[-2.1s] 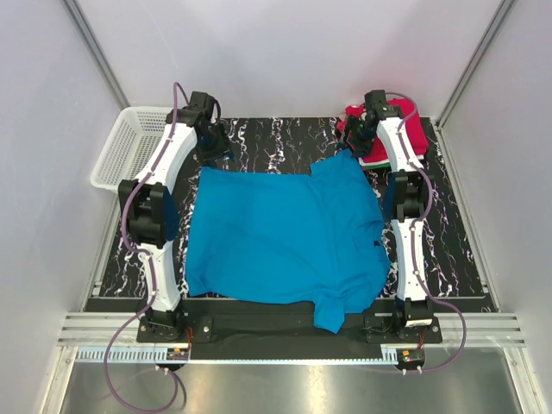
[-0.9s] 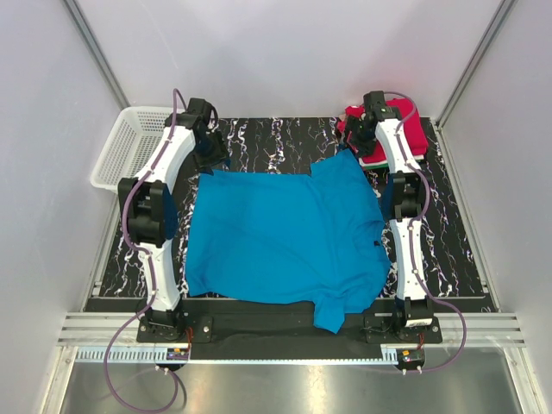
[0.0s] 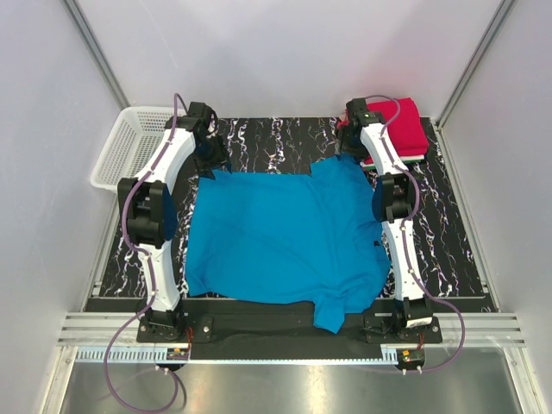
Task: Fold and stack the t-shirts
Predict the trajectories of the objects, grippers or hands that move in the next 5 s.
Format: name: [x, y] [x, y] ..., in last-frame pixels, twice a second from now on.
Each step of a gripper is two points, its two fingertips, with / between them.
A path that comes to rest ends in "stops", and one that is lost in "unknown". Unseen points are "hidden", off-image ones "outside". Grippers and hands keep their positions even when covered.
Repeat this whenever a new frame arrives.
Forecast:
robot's left gripper: [215, 177]/[230, 171] [216, 178]/[230, 171] [216, 178]/[231, 171] [217, 178]/[232, 171] [217, 178]/[232, 172] [218, 179]/[233, 173] [218, 181]/[233, 175] [218, 181]/[233, 175] [214, 176]/[229, 171] [208, 172]/[222, 166] [203, 171]/[216, 164]
robot's right gripper: [341, 159]/[357, 162] [346, 161]/[356, 162] [341, 159]/[356, 161] [341, 158]/[357, 160] [340, 156]/[357, 158] [340, 152]/[357, 154] [339, 152]/[355, 154] [345, 154]/[348, 154] [347, 155]/[347, 155] stops

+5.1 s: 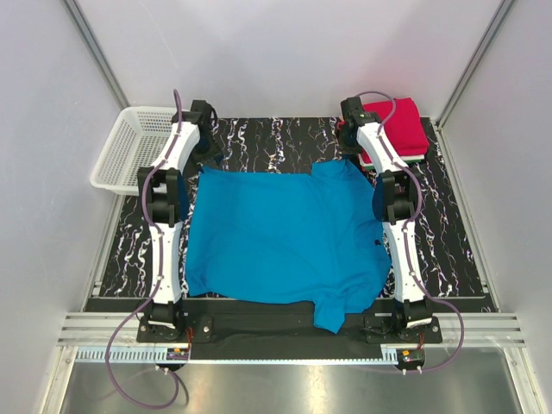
robot's left gripper: [202, 171]/[216, 165] [202, 175]/[215, 169] [205, 176]/[211, 173] [205, 174]/[212, 171] [204, 169]/[213, 165] [203, 167]/[212, 163] [204, 172]/[213, 169] [211, 178]/[214, 177] [212, 177]/[212, 177] [204, 166]/[204, 166] [200, 170]/[200, 170]
robot's right gripper: [345, 158]/[345, 158] [345, 158]/[345, 158] [345, 159]/[345, 159] [346, 159]/[346, 159] [346, 159]/[346, 159] [346, 161]/[346, 161] [348, 157]/[348, 157] [348, 160]/[348, 160] [349, 160]/[349, 160] [356, 154]/[356, 154] [360, 146]/[360, 146]

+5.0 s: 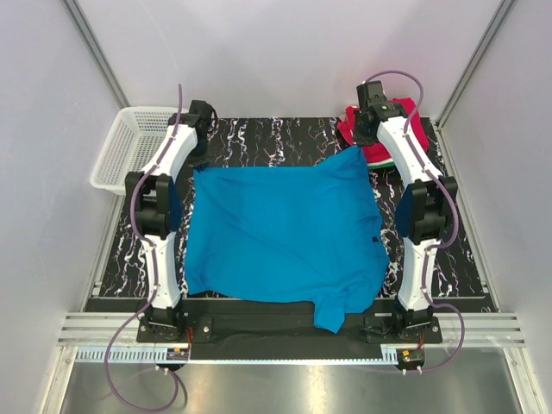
blue t-shirt: [288, 235] [282, 228] [283, 228] [283, 228] [284, 234] [284, 241] [284, 247] [284, 252] [284, 255] stops
robot's left gripper: [199, 170]/[199, 170] [188, 162]/[188, 162] [189, 165]/[189, 165] [190, 165]/[190, 165] [194, 180]/[194, 180] [193, 182]/[193, 182] [189, 192]/[189, 192] [191, 201]/[191, 201] [190, 213]/[190, 213] [189, 219]/[189, 219] [189, 223]/[189, 223]
robot's right gripper: [361, 145]/[361, 145] [366, 138]/[366, 138] [367, 136]/[367, 136] [370, 136]/[370, 136] [368, 147]/[368, 147] [365, 168]/[365, 168] [369, 179]/[369, 179] [368, 195]/[368, 195] [370, 206]/[370, 206] [371, 219]/[371, 219] [371, 223]/[371, 223]

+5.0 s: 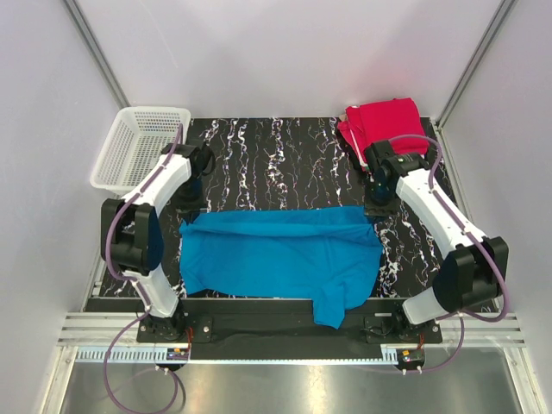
blue t-shirt: [283, 258] [284, 251] [283, 239] [283, 234] [283, 239] [283, 248] [283, 252] stops
robot's left gripper: [189, 223]/[189, 223] [192, 198]/[192, 198] [192, 180]/[192, 180] [193, 169]/[193, 169] [194, 188]/[194, 188] [191, 196]/[191, 196] [192, 210]/[192, 210] [192, 218]/[192, 218] [190, 226]/[190, 226] [182, 219]/[197, 218] [184, 199]/[199, 196]
robot's right gripper: [371, 223]/[371, 223] [366, 189]/[366, 189] [366, 157]/[366, 157] [366, 143]/[366, 143] [369, 168]/[369, 168] [368, 191]/[368, 191] [365, 201]/[365, 201] [361, 218]/[361, 218] [360, 221]/[360, 221] [360, 221]/[370, 223] [357, 193]/[366, 195]

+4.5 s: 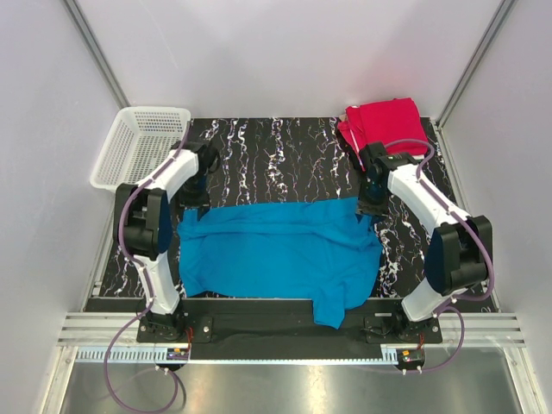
blue t-shirt: [282, 254] [282, 254] [282, 254] [282, 254] [282, 254] [283, 253] [286, 248] [288, 242] stops
robot's left gripper: [182, 219]/[197, 218] [184, 199]/[199, 196] [186, 212]/[200, 210] [186, 218]/[200, 217] [191, 214]/[204, 212] [199, 215]/[199, 215] [200, 208]/[200, 208] [204, 200]/[204, 200] [203, 200]/[205, 199] [202, 197]/[207, 197] [209, 202]/[215, 201]
robot's right gripper: [360, 221]/[370, 223] [357, 193]/[366, 195] [353, 202]/[360, 203] [352, 207]/[359, 208] [354, 206]/[360, 207] [359, 205]/[359, 205] [366, 200]/[366, 200] [369, 198]/[369, 198] [370, 194]/[371, 194] [371, 176]/[373, 177] [357, 203]/[360, 203]

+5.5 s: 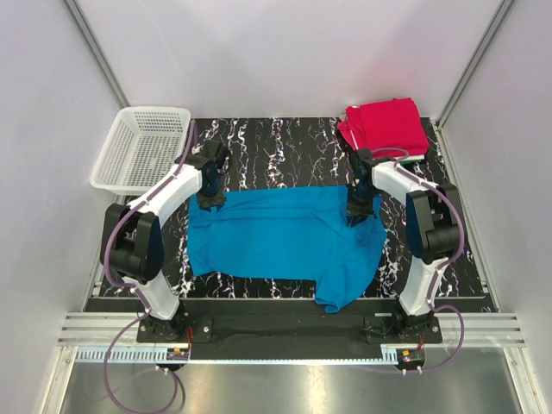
robot's left gripper: [211, 209]/[217, 208] [212, 209]/[217, 208] [209, 217]/[214, 216] [207, 219]/[213, 219] [207, 219]/[213, 219] [208, 218]/[214, 217] [210, 216]/[215, 216] [212, 211]/[217, 211] [211, 215]/[217, 215] stops
robot's right gripper: [349, 225]/[351, 225] [348, 227]/[351, 228] [338, 206]/[341, 207] [336, 206]/[339, 206] [339, 216]/[343, 217] [337, 218]/[341, 219] [330, 223]/[334, 224] [328, 221]/[332, 222] [329, 215]/[340, 217] [331, 209]/[343, 210] [333, 213]/[343, 215]

